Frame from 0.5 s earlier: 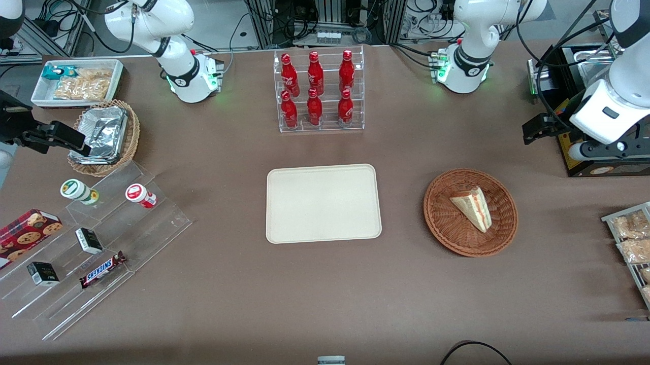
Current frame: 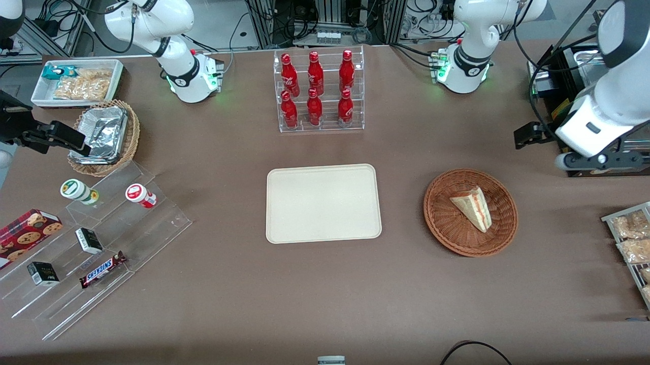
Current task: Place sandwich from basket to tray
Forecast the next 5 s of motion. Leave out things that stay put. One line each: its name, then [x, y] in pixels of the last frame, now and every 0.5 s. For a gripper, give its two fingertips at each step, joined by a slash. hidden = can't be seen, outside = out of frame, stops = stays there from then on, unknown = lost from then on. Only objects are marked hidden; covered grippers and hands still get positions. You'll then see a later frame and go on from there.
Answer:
triangular sandwich: [472, 208] [472, 208] [472, 208] [472, 208] [472, 208] [473, 207] [474, 206] [474, 205] [457, 204] [401, 207] [355, 205]
gripper: [519, 145]/[559, 144] [495, 170]/[529, 171] [477, 185]/[508, 186] [477, 192]/[502, 181] [475, 206]/[491, 186] [470, 207]/[486, 187] [464, 210]/[479, 192] [471, 198]/[476, 192] [461, 192]/[465, 190] [398, 194]/[402, 193] [346, 191]/[350, 190]

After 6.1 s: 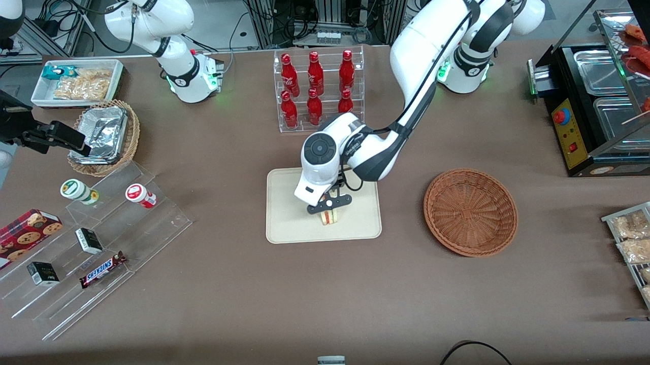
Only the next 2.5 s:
gripper: [314, 195]/[332, 190] [345, 198]/[374, 189] [400, 203]/[432, 195] [451, 192]/[486, 186] [495, 160]/[534, 158] [526, 140]/[568, 138]

